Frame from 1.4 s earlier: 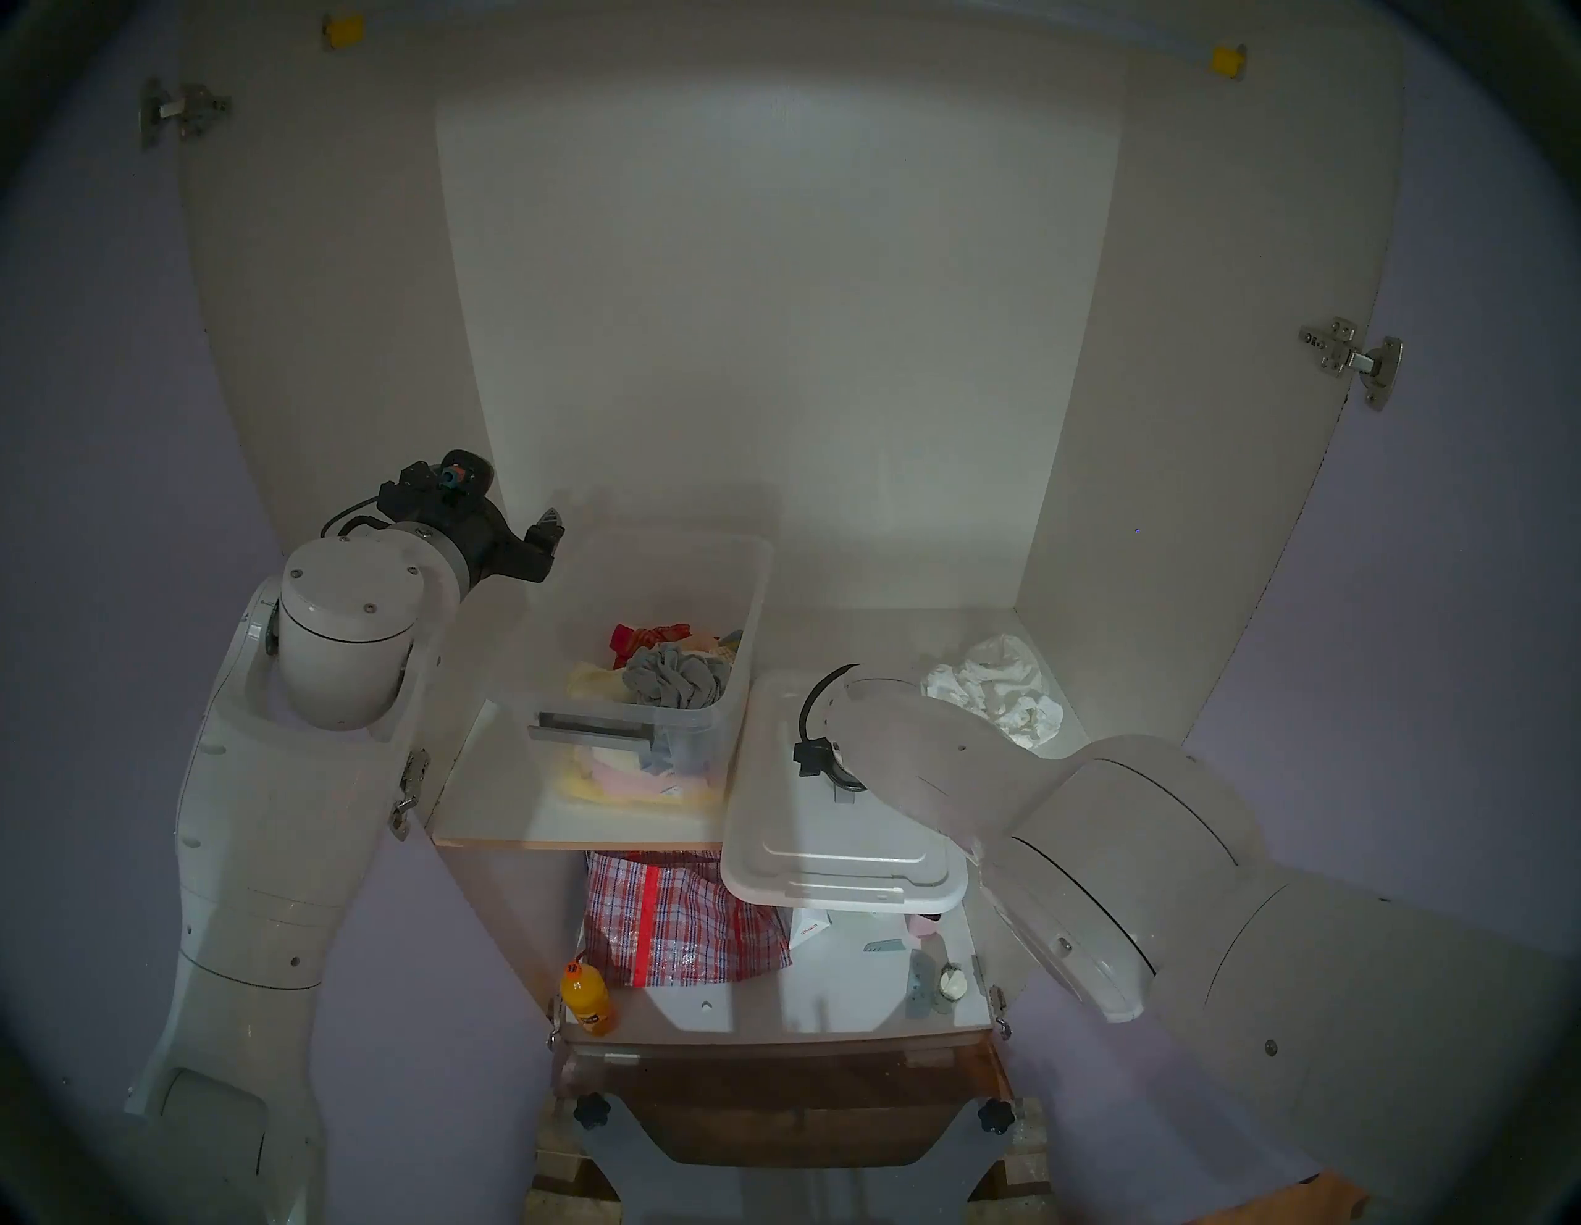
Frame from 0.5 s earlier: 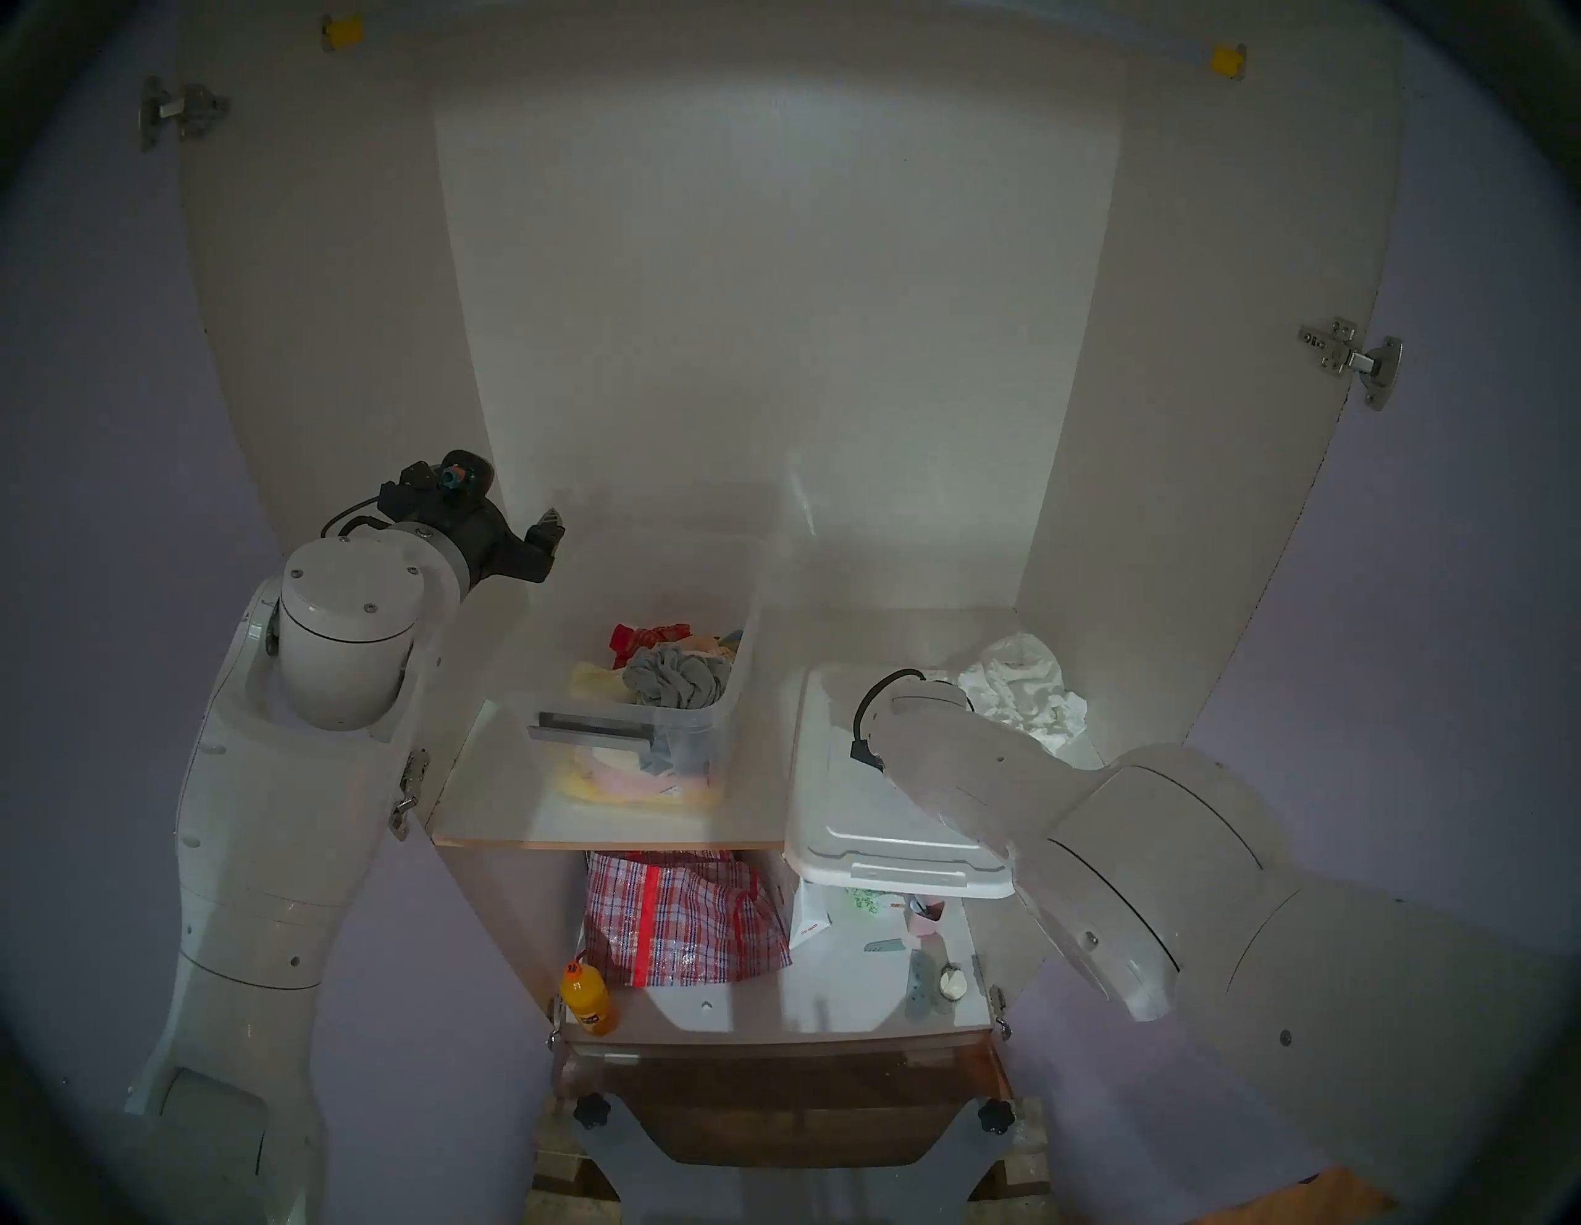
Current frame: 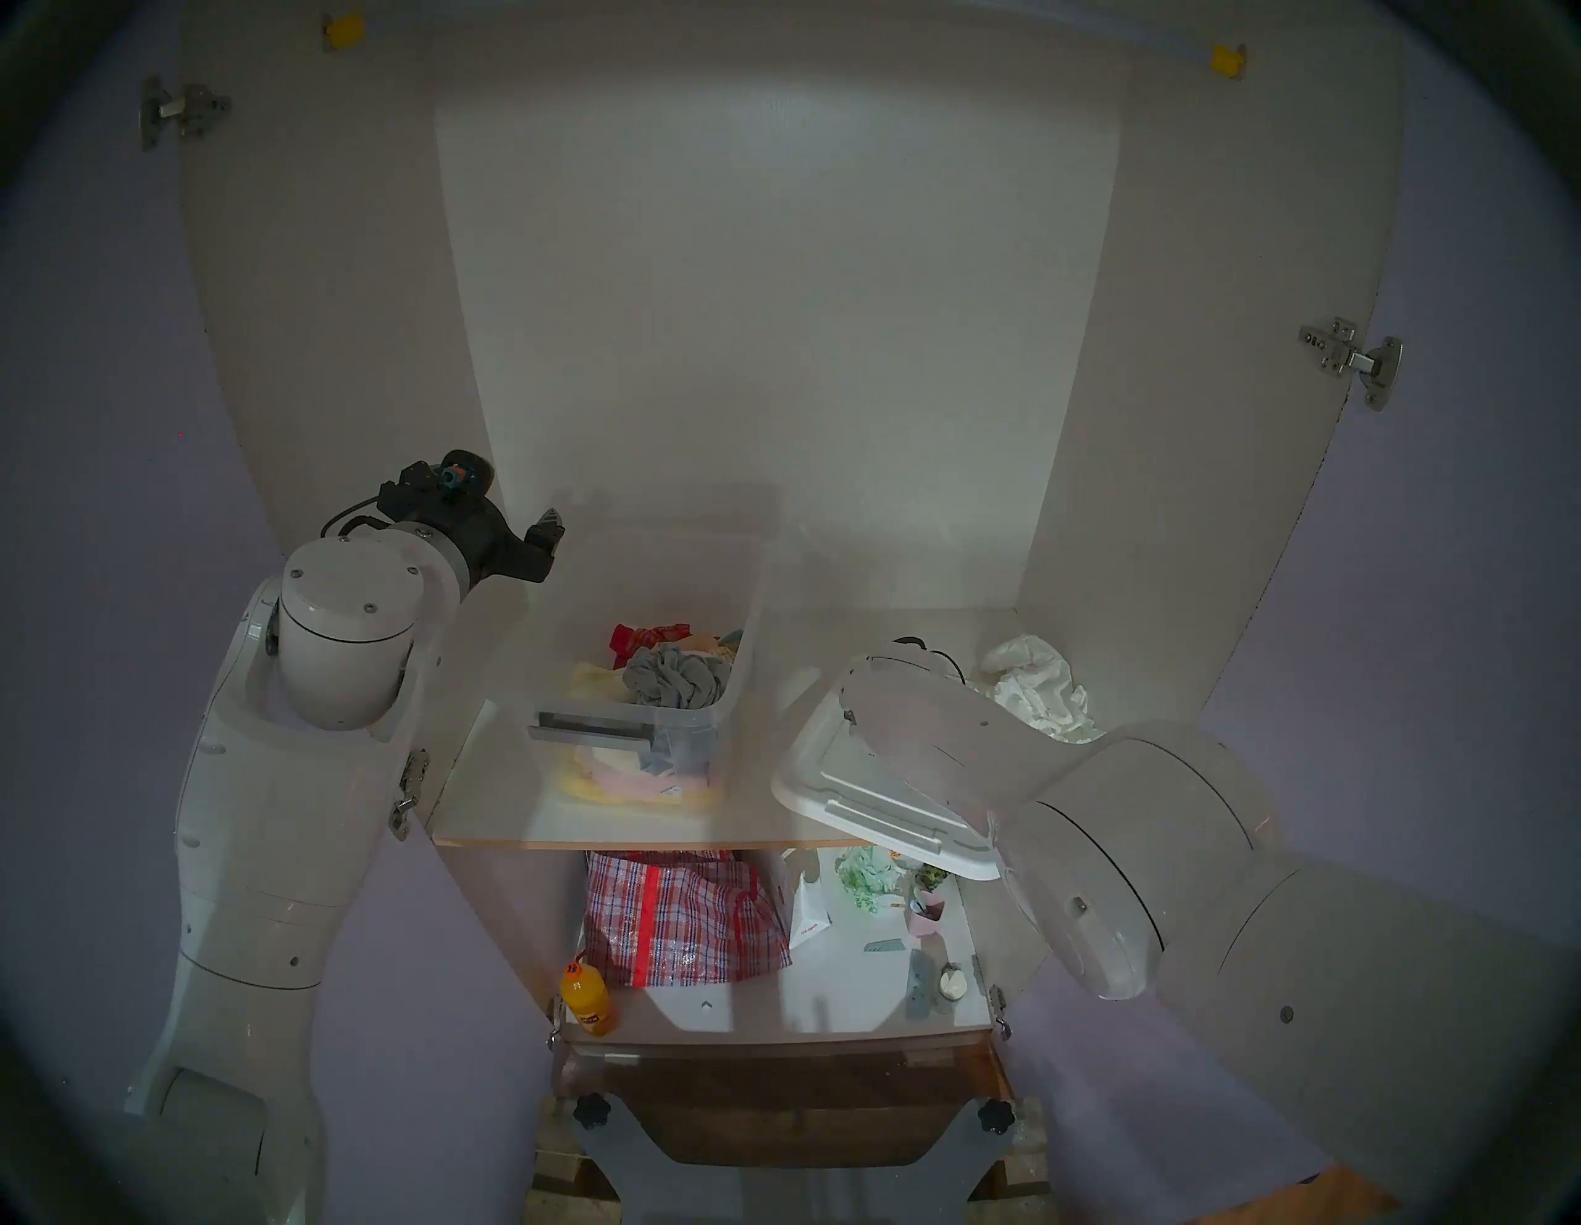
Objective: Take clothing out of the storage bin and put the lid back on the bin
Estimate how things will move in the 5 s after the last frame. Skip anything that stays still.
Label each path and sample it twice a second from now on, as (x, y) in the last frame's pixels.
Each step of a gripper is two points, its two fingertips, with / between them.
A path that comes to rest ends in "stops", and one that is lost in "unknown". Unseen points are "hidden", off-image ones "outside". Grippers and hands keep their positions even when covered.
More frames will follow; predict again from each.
white bin lid with gray handle: (907, 766) (900, 733) (894, 700) (878, 666) (816, 622) (709, 592) (643, 612) (650, 622) (637, 614) (631, 619) (631, 634)
robot's left gripper: (472, 469)/(548, 505) (472, 469)/(548, 505) (472, 469)/(548, 505) (472, 469)/(548, 505) (472, 469)/(548, 505) (472, 469)/(548, 505) (472, 468)/(548, 504) (467, 467)/(543, 503) (442, 459)/(519, 494) stops
robot's right gripper: (914, 745)/(909, 743) (897, 707)/(892, 704) (914, 683)/(909, 679) (909, 656)/(904, 652) (850, 604)/(845, 601) (737, 570)/(732, 568) (639, 600)/(633, 599) (673, 611)/(667, 610) (650, 603)/(644, 602) (634, 598)/(628, 597) (645, 613)/(639, 613)

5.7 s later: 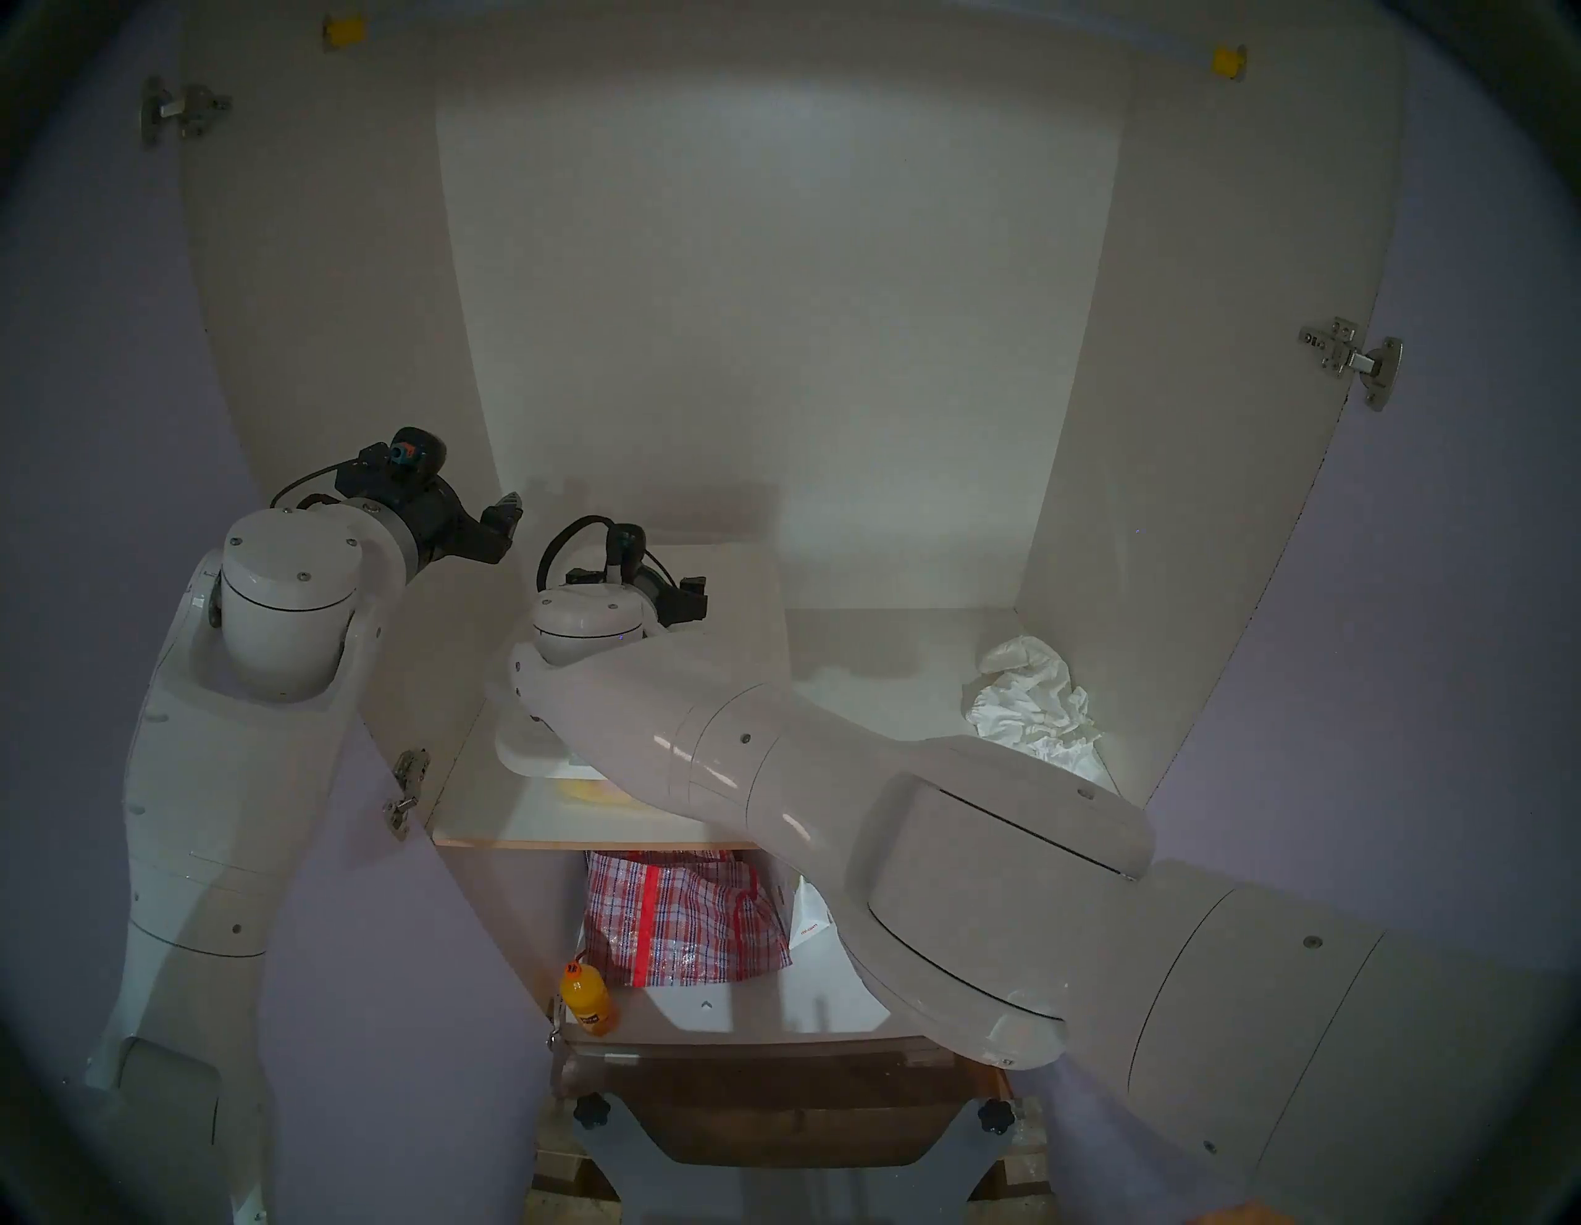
robot's left gripper: (435, 452)/(510, 488) (441, 460)/(516, 497) (474, 468)/(549, 505) (471, 466)/(547, 503) (470, 466)/(547, 503) (470, 467)/(546, 503) (471, 467)/(547, 503) (470, 467)/(547, 503) (471, 467)/(547, 503) (473, 468)/(549, 503) (517, 502)/(593, 527)
robot's right gripper: (678, 584)/(610, 577) (710, 517)/(643, 498) (733, 484)/(665, 466) (778, 488)/(713, 476) (794, 511)/(733, 501) (842, 466)/(783, 462) (839, 484)/(781, 487) (861, 506)/(804, 514) (903, 537)/(849, 554) stops

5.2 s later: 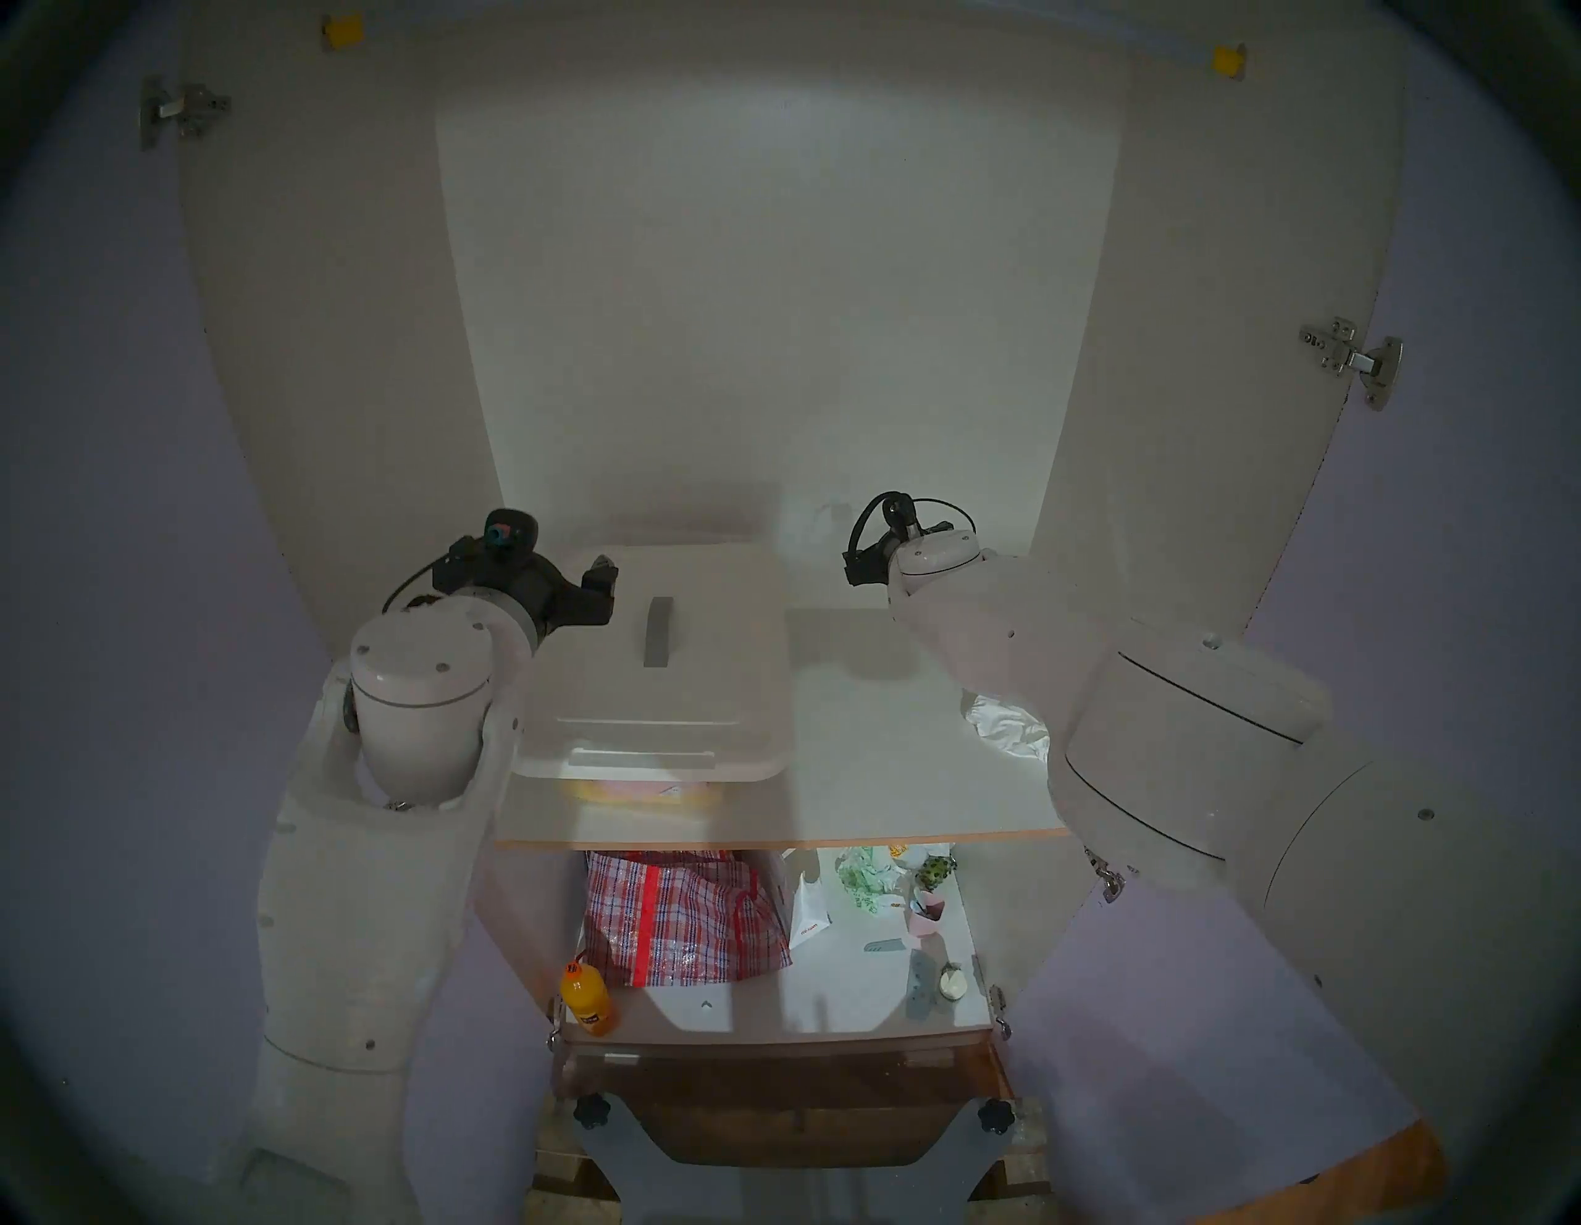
white bin lid with gray handle: (650, 659) (650, 659) (650, 659) (650, 659) (650, 659) (650, 659) (650, 659) (648, 657) (639, 649) (632, 645) (619, 619)
robot's left gripper: (516, 534)/(596, 551) (506, 585)/(590, 593) (508, 583)/(590, 591) (528, 589)/(602, 596) (583, 579)/(652, 589) (606, 568)/(669, 581) (628, 601)/(689, 618) (613, 602)/(673, 621) (639, 597)/(661, 605) (636, 596)/(648, 601) (613, 578)/(624, 582)

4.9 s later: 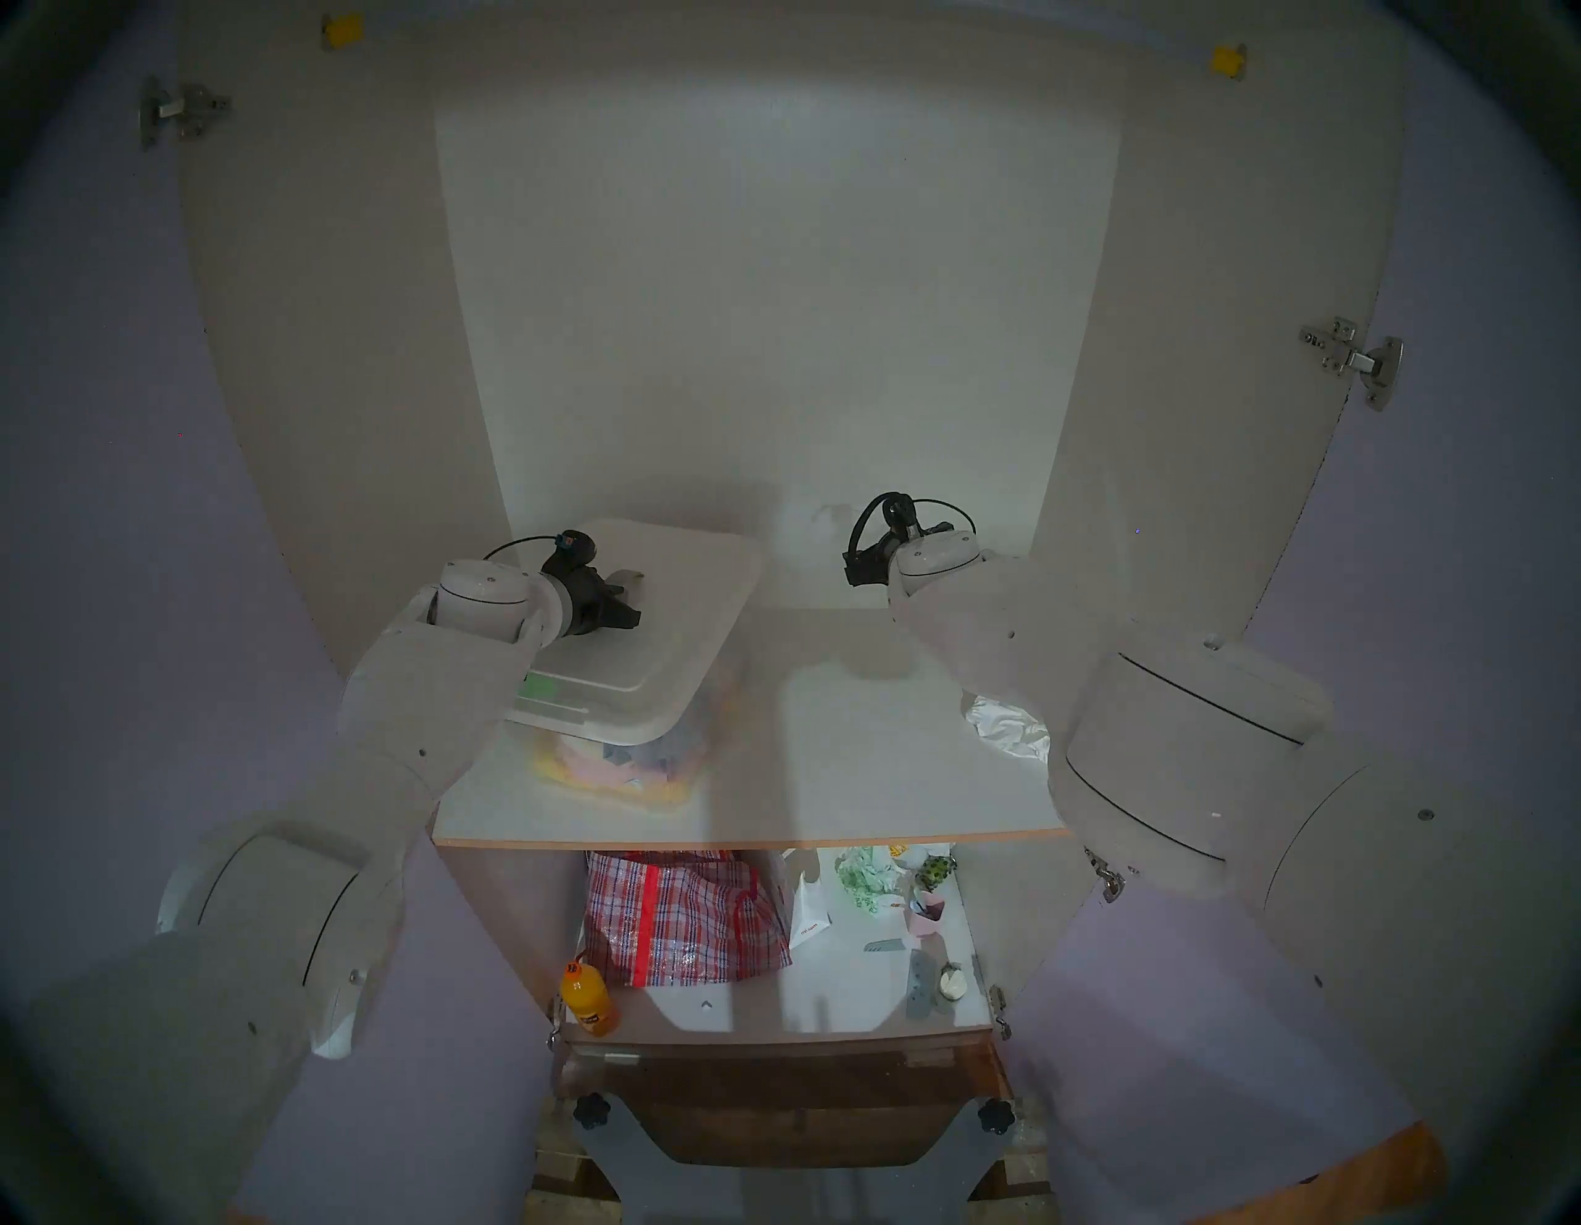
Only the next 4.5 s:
white bin lid with gray handle: (620, 625) (624, 605) (607, 594) (603, 593) (620, 598) (615, 612) stops
robot's left gripper: (615, 585)/(627, 588) (627, 553)/(639, 558) (587, 545)/(598, 547) (605, 550)/(615, 553) (621, 559)/(630, 561) (625, 573)/(639, 576) (603, 514)/(652, 532) (547, 491)/(589, 528) (482, 468)/(536, 501) (490, 505)/(546, 536)

